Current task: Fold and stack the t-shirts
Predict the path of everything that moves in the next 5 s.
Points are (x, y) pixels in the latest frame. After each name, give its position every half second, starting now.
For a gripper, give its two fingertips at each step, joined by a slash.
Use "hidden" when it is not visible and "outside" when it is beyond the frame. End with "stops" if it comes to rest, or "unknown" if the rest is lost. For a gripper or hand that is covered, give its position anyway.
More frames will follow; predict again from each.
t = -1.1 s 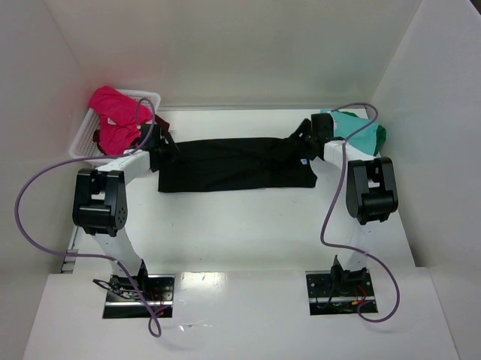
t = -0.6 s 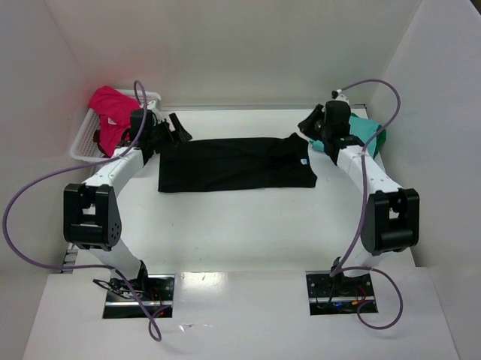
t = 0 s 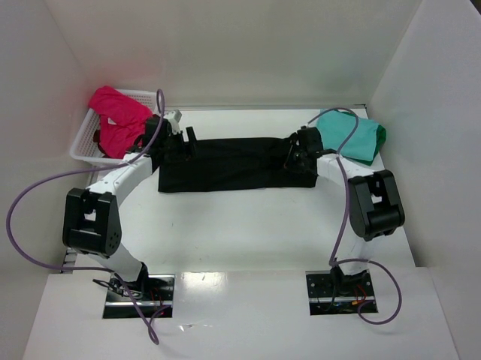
black t-shirt: (236, 164) (236, 163) (234, 161) (234, 161) (234, 161) (234, 161) (240, 164) (247, 172) (249, 186) (246, 184) (237, 178)
robot's left gripper: (186, 156)/(204, 153) (187, 162)/(205, 159) (186, 167)/(204, 163) (178, 151)/(199, 155) (181, 143)/(195, 156) (184, 156)/(195, 169) (188, 161)/(199, 174) (211, 186)/(222, 199) (223, 221)/(237, 233) (220, 223)/(238, 234) (200, 195)/(223, 201)
robot's right gripper: (283, 167)/(284, 167) (277, 161)/(278, 162) (271, 150)/(273, 150) (271, 143)/(277, 145) (269, 119)/(289, 126) (272, 131)/(292, 140) (279, 138)/(299, 147) (281, 146)/(301, 155) (279, 163)/(299, 171) (271, 153)/(290, 161) (260, 143)/(278, 150)

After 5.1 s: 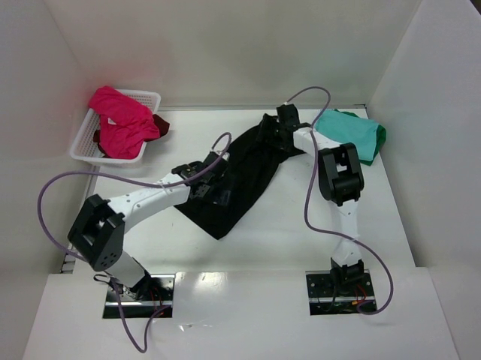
robot's left gripper: (201, 195)/(224, 201) (208, 204)/(230, 209) (213, 213)/(234, 216) (236, 231)/(254, 236) (233, 233)/(252, 238) (218, 191)/(241, 195) (223, 211)/(241, 216) (234, 224)/(251, 230) (238, 222)/(248, 225) (236, 225)/(239, 226) (223, 232)/(229, 233)
robot's right gripper: (256, 141)/(275, 148) (249, 137)/(269, 142) (246, 133)/(265, 137) (241, 132)/(259, 136) (234, 135)/(253, 138) (253, 125)/(273, 130) (258, 184)/(261, 185) (245, 197)/(248, 197) stops

